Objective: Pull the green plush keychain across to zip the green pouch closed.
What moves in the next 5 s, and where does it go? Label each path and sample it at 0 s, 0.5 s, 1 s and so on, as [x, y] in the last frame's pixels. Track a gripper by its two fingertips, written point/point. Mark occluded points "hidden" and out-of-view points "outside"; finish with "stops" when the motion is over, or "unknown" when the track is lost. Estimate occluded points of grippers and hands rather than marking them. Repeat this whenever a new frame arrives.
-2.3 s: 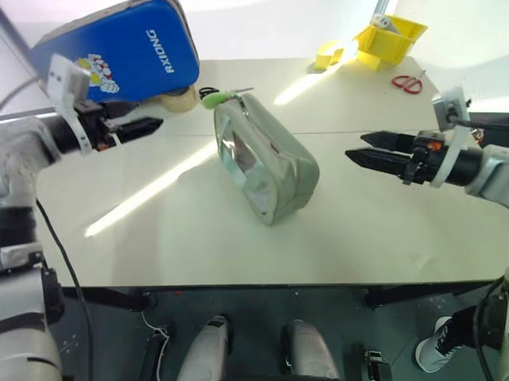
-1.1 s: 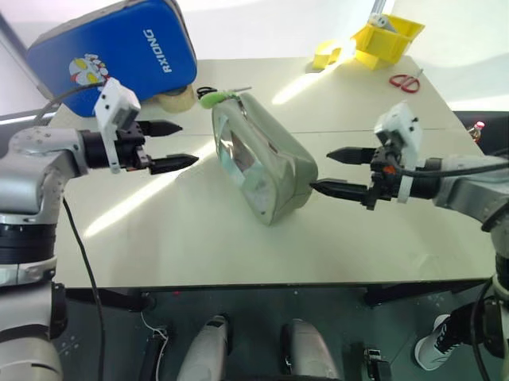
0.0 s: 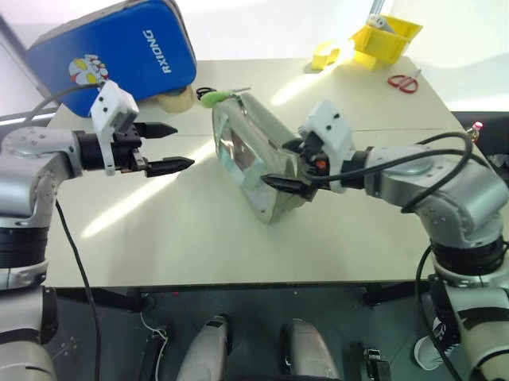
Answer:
green pouch with clear window: [265, 157] [252, 158] [258, 126] [251, 157] [252, 155] [254, 155] [260, 154] [265, 153] [263, 153] stops
green plush keychain: [216, 99] [200, 105] [200, 94] [176, 125] [178, 126] [182, 127] [187, 130] [193, 132] stops
left gripper: [178, 131]/[195, 162] [176, 126]/[193, 157] [171, 122]/[190, 153] [164, 125]/[184, 156] [162, 124]/[183, 154] [151, 123]/[172, 150] [139, 128]/[160, 149] [127, 133]/[147, 148] [149, 139]/[169, 148] [181, 134]/[189, 137] [183, 131]/[187, 132]
right gripper: [282, 145]/[260, 177] [272, 153]/[264, 164] [291, 119]/[287, 128] [292, 145]/[288, 154] [292, 124]/[290, 161] [304, 115]/[299, 155] [313, 124]/[308, 151] [322, 134]/[316, 146] [322, 138]/[315, 146] [319, 139]/[311, 147] [319, 140]/[311, 147]

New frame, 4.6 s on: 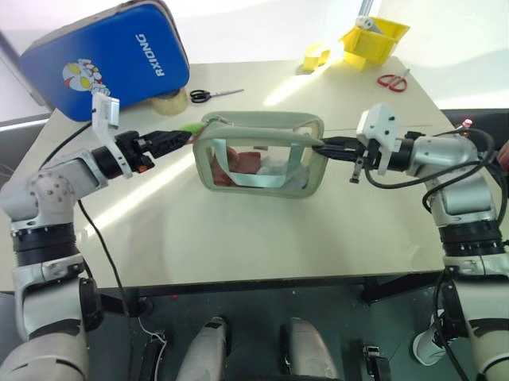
green plush keychain: [190, 132] [190, 134] [225, 124] [240, 119] [239, 120] [239, 120] [238, 120] [241, 129] [243, 135] [243, 136] [253, 124]
left gripper: [187, 132]/[192, 134] [182, 130]/[186, 132] [217, 119]/[222, 124] [229, 103]/[241, 128] [205, 121]/[221, 148] [193, 131]/[212, 152] [198, 135]/[209, 145] [201, 145]/[209, 151] [202, 150]/[210, 156] stops
right gripper: [319, 140]/[311, 147] [319, 140]/[311, 147] [318, 140]/[310, 147] [317, 140]/[309, 148] [317, 141]/[309, 148] [317, 141]/[309, 149] [317, 141]/[309, 149] [297, 112]/[287, 147] [258, 114]/[255, 164] [238, 128]/[241, 155] [256, 120]/[255, 134]

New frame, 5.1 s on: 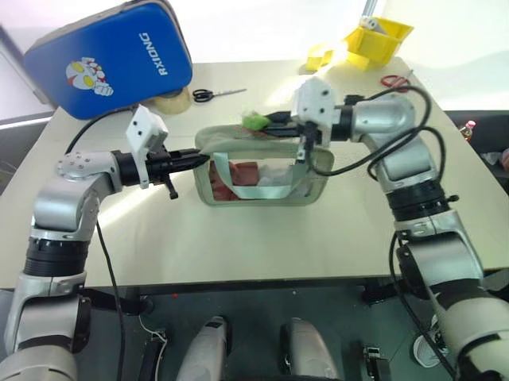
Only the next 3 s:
green plush keychain: [256, 121] [305, 114] [348, 134] hidden [328, 168] [324, 181] [324, 181]
left gripper: [202, 150]/[210, 157] [202, 150]/[210, 157] [202, 150]/[210, 157] [202, 150]/[210, 157] [198, 149]/[206, 157] [188, 142]/[199, 157] [154, 123]/[174, 155]
right gripper: [261, 117]/[259, 129] [311, 113]/[308, 125] [352, 132]/[348, 142] [331, 166]/[325, 174] [341, 150]/[326, 173] [351, 121]/[336, 156] [342, 127]/[329, 163]

